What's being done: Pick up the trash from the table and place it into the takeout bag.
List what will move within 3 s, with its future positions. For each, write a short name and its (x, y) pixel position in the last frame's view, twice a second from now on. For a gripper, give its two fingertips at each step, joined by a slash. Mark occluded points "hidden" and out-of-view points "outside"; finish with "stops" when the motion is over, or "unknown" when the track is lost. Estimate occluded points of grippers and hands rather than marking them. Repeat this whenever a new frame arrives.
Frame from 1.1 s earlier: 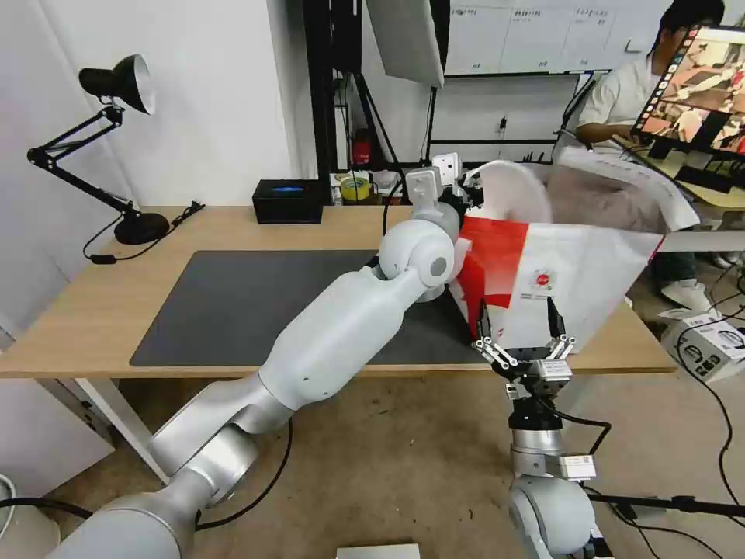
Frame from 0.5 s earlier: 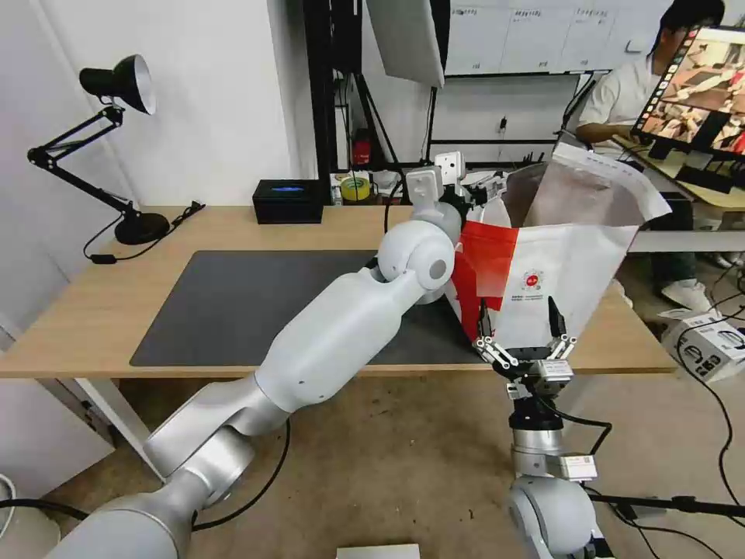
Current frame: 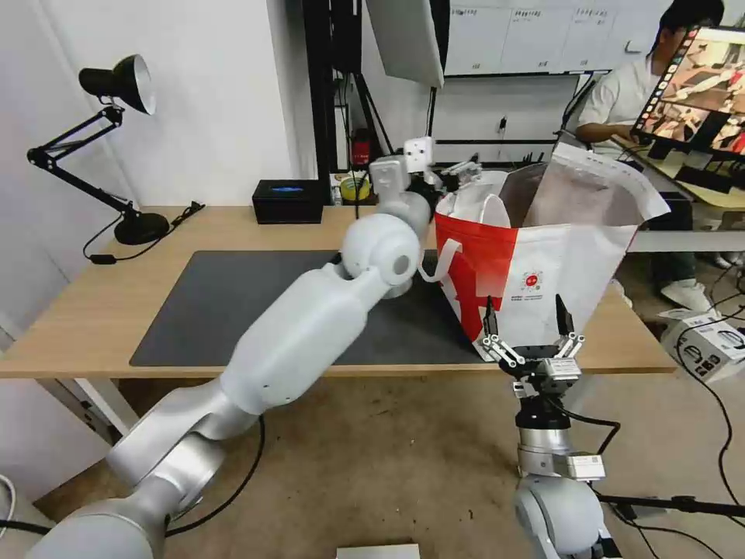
robot's left gripper: (417, 160)/(472, 153) (334, 168)/(386, 161) (267, 207)/(316, 202) (243, 246)/(293, 246) (222, 284)/(275, 284) (204, 299)/(260, 298) (207, 303)/(263, 302)

